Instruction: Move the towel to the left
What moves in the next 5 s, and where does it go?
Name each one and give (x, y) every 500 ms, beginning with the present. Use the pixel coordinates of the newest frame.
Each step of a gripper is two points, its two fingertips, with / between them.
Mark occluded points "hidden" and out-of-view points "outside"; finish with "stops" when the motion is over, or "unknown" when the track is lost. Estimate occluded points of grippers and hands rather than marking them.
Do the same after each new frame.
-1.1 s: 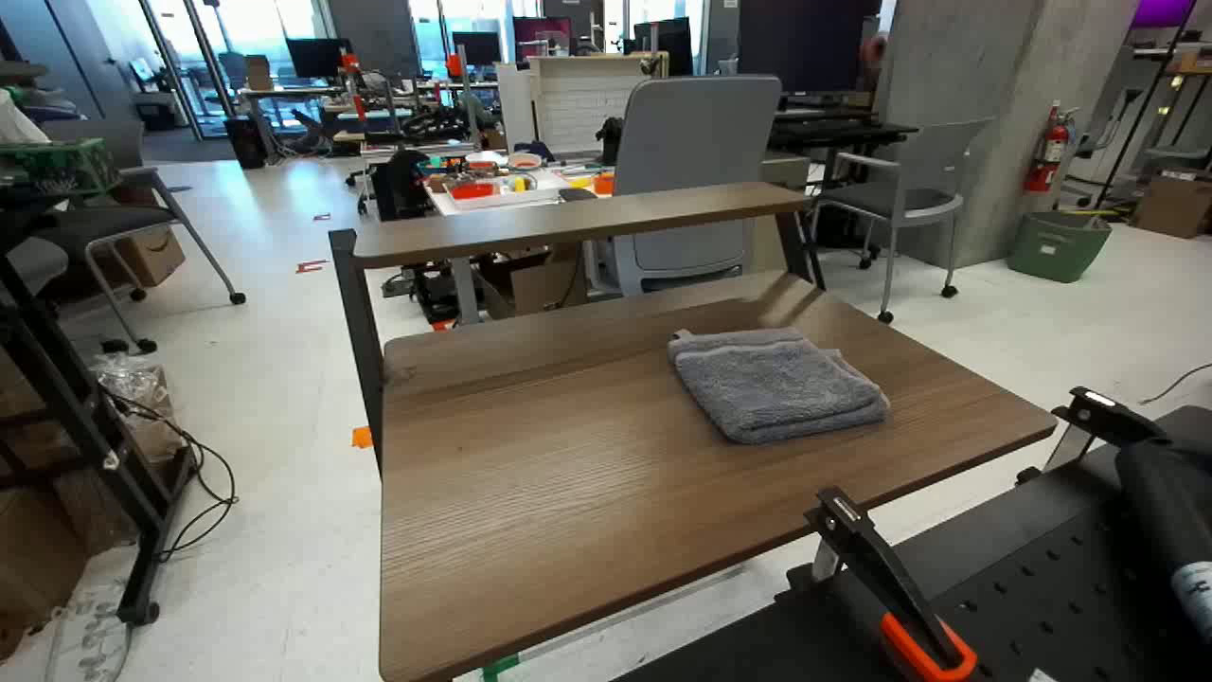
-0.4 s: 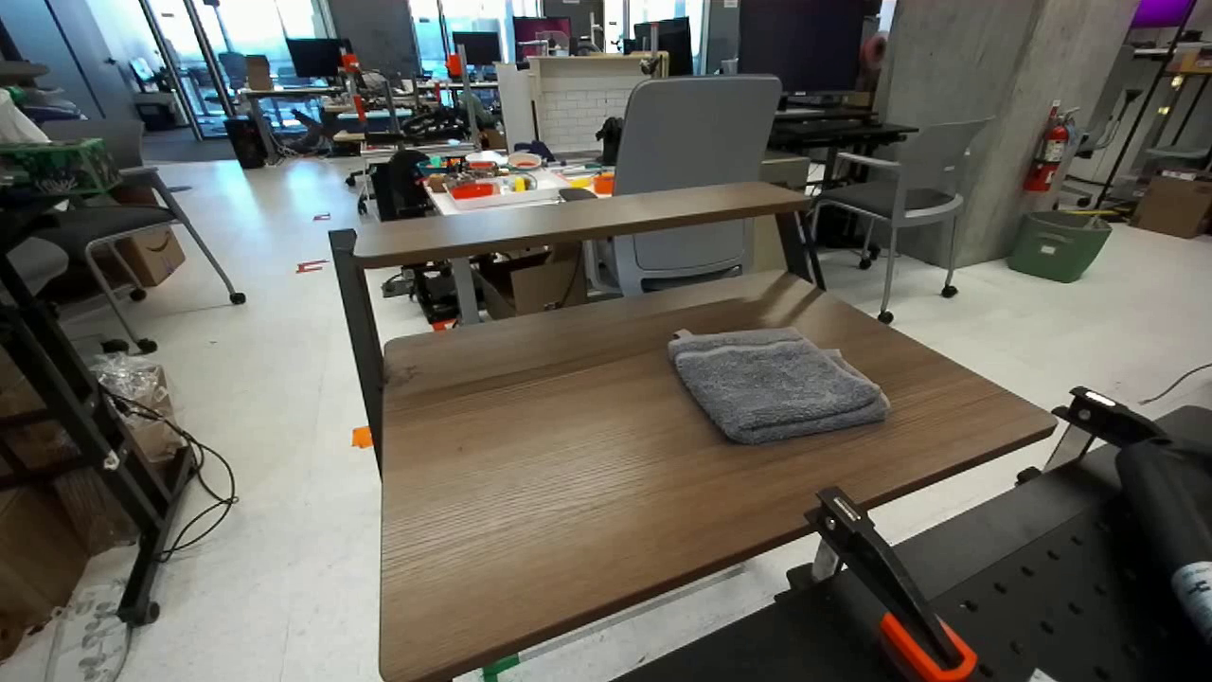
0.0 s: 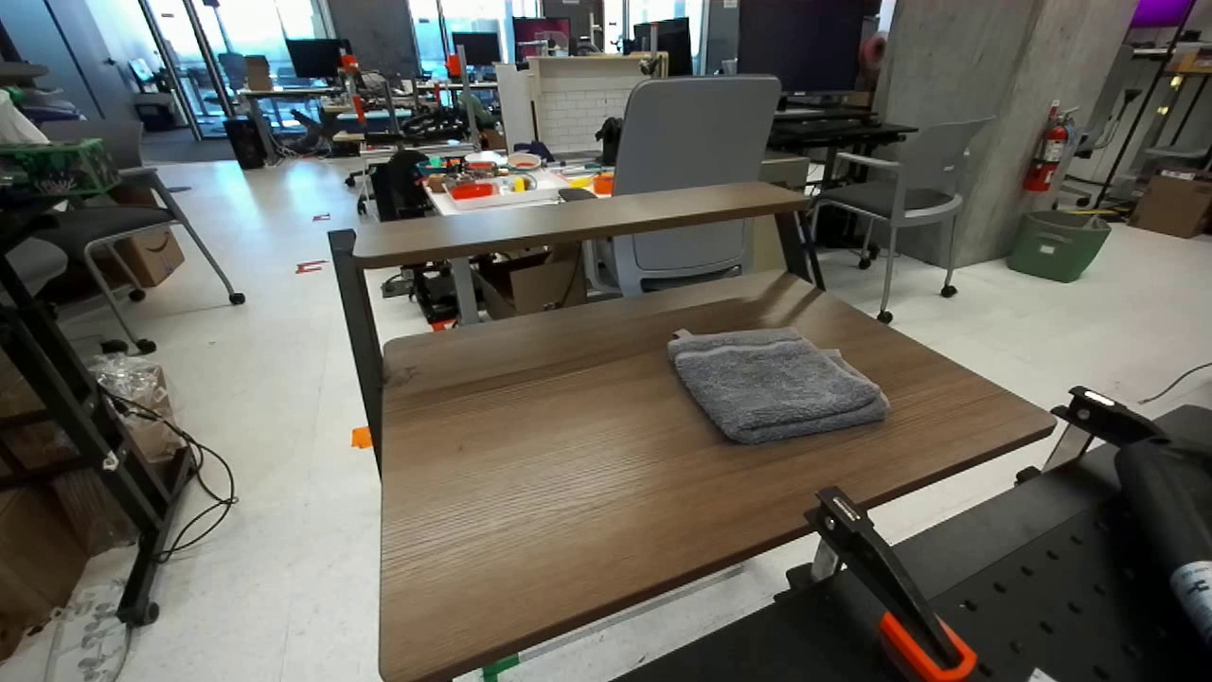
folded gray towel: (776, 385) (776, 385) (776, 385) (776, 385) (776, 385) (775, 383) (752, 380) (718, 375) (663, 385) (613, 404) (590, 411)
gripper: outside (929, 132)/(828, 138) (898, 231)/(803, 243) (912, 297)/(821, 309) (881, 335)/(796, 343) (831, 357)/(752, 363) (806, 358)/(731, 365) (759, 359)/(688, 367) (703, 367)/(632, 378) (657, 393)/(584, 410) (632, 398)/(557, 420)

